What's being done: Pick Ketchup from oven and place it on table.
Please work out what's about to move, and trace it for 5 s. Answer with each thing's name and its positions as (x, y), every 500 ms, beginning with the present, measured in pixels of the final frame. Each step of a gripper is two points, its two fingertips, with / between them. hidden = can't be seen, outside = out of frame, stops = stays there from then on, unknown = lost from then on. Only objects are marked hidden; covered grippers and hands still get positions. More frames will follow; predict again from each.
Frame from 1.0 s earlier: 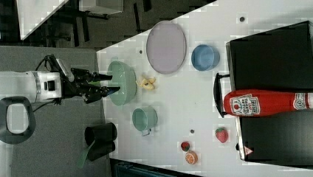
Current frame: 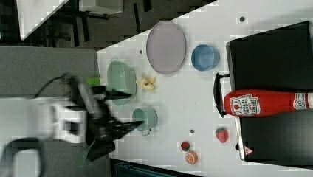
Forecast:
red ketchup bottle: (266, 103) (266, 103) (266, 102) (265, 100) (235, 98) (188, 96) (158, 94) (153, 94) (176, 94) (195, 94) (195, 93)
robot gripper: (131, 95)/(144, 122) (206, 92)/(211, 121) (250, 90)/(251, 119) (248, 89)/(249, 114) (221, 87)/(223, 111) (180, 84)/(185, 107) (152, 86)/(159, 103) (148, 88)/(156, 101) (171, 88)/(179, 101) (180, 85)/(188, 99) (129, 63)/(143, 80)

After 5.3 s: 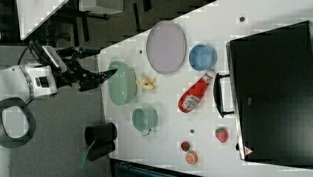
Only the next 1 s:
robot gripper: (101, 51)/(117, 70) (106, 64)/(119, 84) (110, 74)/(121, 95)

